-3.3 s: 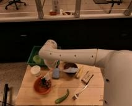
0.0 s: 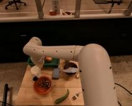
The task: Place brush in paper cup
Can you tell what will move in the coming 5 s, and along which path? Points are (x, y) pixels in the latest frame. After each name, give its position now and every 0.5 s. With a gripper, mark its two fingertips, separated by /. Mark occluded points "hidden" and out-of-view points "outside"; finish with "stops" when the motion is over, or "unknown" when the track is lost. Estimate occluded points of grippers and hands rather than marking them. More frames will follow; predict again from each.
white brush with black bristles: (39, 71) (37, 71) (36, 71) (36, 70) (39, 71) (42, 72) stops
robot's right gripper: (40, 68)/(39, 68) (38, 68)/(37, 68) (37, 68)/(36, 68) (39, 69)/(33, 68) (43, 69)/(29, 67) (44, 69)/(30, 66) (45, 68)/(31, 65) (46, 67)/(32, 64) (48, 66)/(33, 63) stops

